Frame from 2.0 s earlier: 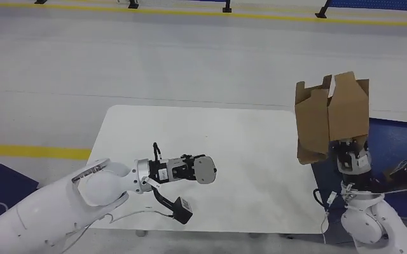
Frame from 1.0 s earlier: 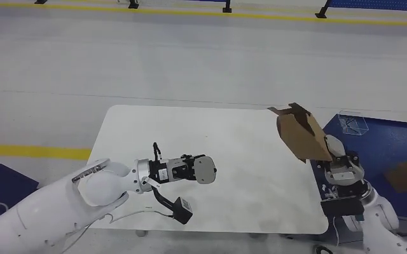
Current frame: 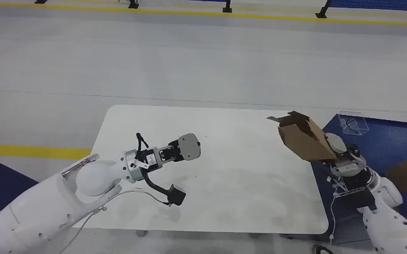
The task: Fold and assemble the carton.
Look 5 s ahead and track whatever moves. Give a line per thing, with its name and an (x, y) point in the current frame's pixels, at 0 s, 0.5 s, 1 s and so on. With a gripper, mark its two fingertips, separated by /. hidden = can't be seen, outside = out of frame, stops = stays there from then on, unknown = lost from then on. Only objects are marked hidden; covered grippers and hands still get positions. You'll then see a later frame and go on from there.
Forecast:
brown cardboard carton: (305, 137) (293, 152) (271, 173) (259, 168) (254, 162) (251, 160) (247, 158) (247, 158) (241, 169) (237, 171) (236, 177)
robot's left gripper: (202, 144)/(193, 146) (192, 129)/(186, 133) (192, 124)/(180, 130) (186, 120)/(180, 136) (184, 125)/(186, 150) (144, 90)/(171, 136) (177, 121)/(188, 160) (194, 133)/(206, 175) (204, 138)/(214, 184) (214, 153)/(208, 203) (216, 153)/(212, 203)
robot's right gripper: (322, 138)/(323, 138) (309, 149)/(309, 148) (278, 171)/(278, 171) (271, 166)/(271, 166) (267, 159)/(267, 158) (263, 163)/(264, 162) (261, 152)/(261, 152) (260, 152)/(260, 152) (254, 164)/(254, 163) (250, 165)/(250, 164) (247, 170)/(247, 170)

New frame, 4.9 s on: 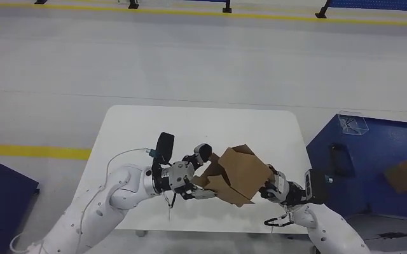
brown cardboard carton: (237, 175) (235, 183) (236, 183) (236, 182) (234, 177) (234, 170) (236, 160) (240, 158) (241, 159) (242, 159) (244, 157)
robot's left gripper: (214, 150)/(215, 199) (226, 166)/(211, 222) (225, 171)/(208, 226) (223, 172)/(207, 226) (223, 175)/(209, 226) (219, 167)/(207, 214) (210, 152)/(200, 196) (210, 155)/(212, 161) (205, 163)/(216, 165) (209, 162)/(219, 167) (209, 166)/(221, 169)
robot's right gripper: (248, 170)/(248, 169) (239, 173)/(239, 172) (235, 170)/(235, 169) (232, 169)/(233, 168) (231, 165)/(231, 165) (235, 159)/(235, 159) (242, 151)/(242, 150) (249, 148)/(249, 148) (252, 149)/(253, 149) (252, 149)/(252, 149) (257, 148)/(257, 148)

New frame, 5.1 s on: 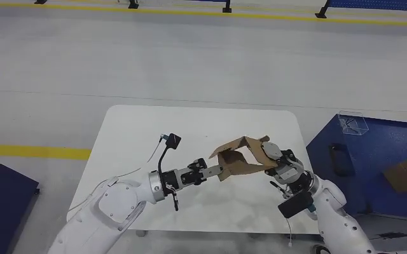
brown cardboard carton: (245, 157) (246, 156) (241, 164) (235, 174) (228, 183) (227, 188) (229, 184) (234, 170) (232, 165) (230, 168) (237, 167)
robot's left gripper: (210, 166)/(222, 169) (211, 163)/(222, 167) (182, 134)/(181, 143) (195, 155)/(207, 168) (205, 162)/(218, 179) (207, 162)/(222, 177) (208, 164)/(223, 178) (199, 149)/(208, 165) (200, 159)/(185, 177) (208, 159)/(222, 177) (206, 157)/(220, 169)
robot's right gripper: (259, 147)/(259, 147) (260, 147)/(261, 146) (253, 152)/(253, 151) (240, 167)/(240, 166) (235, 167)/(235, 166) (232, 171)/(233, 170) (232, 170)/(232, 169) (238, 160)/(238, 160) (236, 154)/(236, 154) (229, 159)/(229, 158) (237, 159)/(237, 158)

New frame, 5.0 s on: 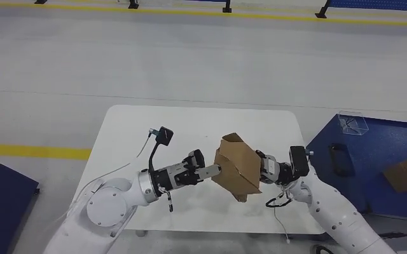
brown cardboard carton: (237, 167) (237, 170) (234, 175) (233, 176) (233, 175) (235, 174) (231, 180) (218, 194) (215, 199) (220, 195) (223, 192)
robot's left gripper: (206, 157)/(220, 169) (207, 156)/(222, 170) (206, 153)/(223, 165) (212, 158)/(233, 173) (205, 153)/(223, 166) (208, 163)/(228, 180) (211, 165)/(234, 180) (180, 142)/(191, 148) (188, 154)/(200, 163) (200, 165)/(213, 182) (200, 161)/(214, 174)
robot's right gripper: (237, 159)/(237, 158) (237, 160)/(237, 159) (235, 164)/(235, 163) (232, 167)/(232, 167) (237, 160)/(237, 159) (236, 161)/(236, 160) (233, 167)/(233, 166) (211, 185)/(211, 185) (212, 186)/(212, 185) (216, 183)/(215, 182) (217, 181)/(216, 181)

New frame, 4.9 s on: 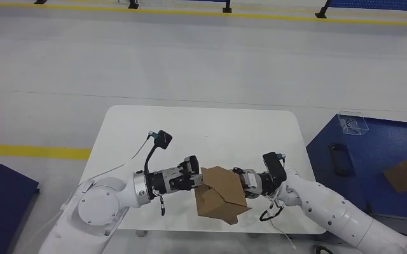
brown cardboard carton: (221, 194) (228, 180) (233, 174) (238, 167) (241, 165) (235, 167) (234, 169) (234, 172) (235, 173) stops
robot's left gripper: (201, 163)/(215, 177) (188, 152)/(195, 166) (183, 138)/(208, 155) (193, 135)/(223, 155) (201, 137)/(230, 160) (192, 132)/(231, 160) (186, 128)/(230, 155) (181, 127)/(225, 152) (187, 129)/(231, 155) (198, 134)/(241, 165) (194, 134)/(238, 164)
robot's right gripper: (216, 182)/(216, 181) (223, 169)/(223, 168) (234, 155)/(234, 155) (242, 153)/(242, 153) (243, 152)/(243, 151) (238, 154)/(238, 153) (237, 156)/(237, 155) (237, 157)/(237, 156) (236, 160)/(236, 159) (235, 158)/(236, 157) (241, 155)/(241, 154)

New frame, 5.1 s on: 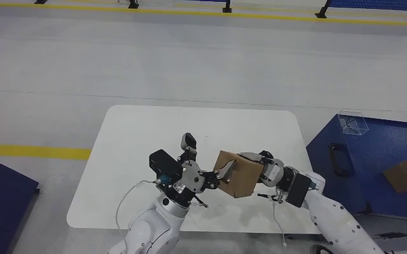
brown cardboard carton: (238, 173) (242, 175) (245, 169) (250, 166) (259, 164) (257, 167) (256, 169) (257, 166) (259, 165) (261, 168) (263, 172)
robot's left gripper: (194, 133)/(238, 163) (197, 134)/(241, 167) (165, 123)/(211, 149) (192, 148)/(225, 185) (190, 143)/(222, 177) (207, 148)/(240, 189) (212, 146)/(246, 185) (197, 138)/(233, 174) (203, 145)/(239, 191) (209, 145)/(248, 187) (208, 144)/(247, 182)
robot's right gripper: (240, 157)/(240, 157) (244, 157)/(245, 156) (252, 154)/(253, 154) (257, 154)/(257, 153) (269, 150)/(269, 149) (266, 153)/(267, 153) (264, 155)/(264, 155) (265, 150)/(266, 150) (266, 146)/(267, 145) (274, 158)/(274, 158) (272, 165)/(273, 165)

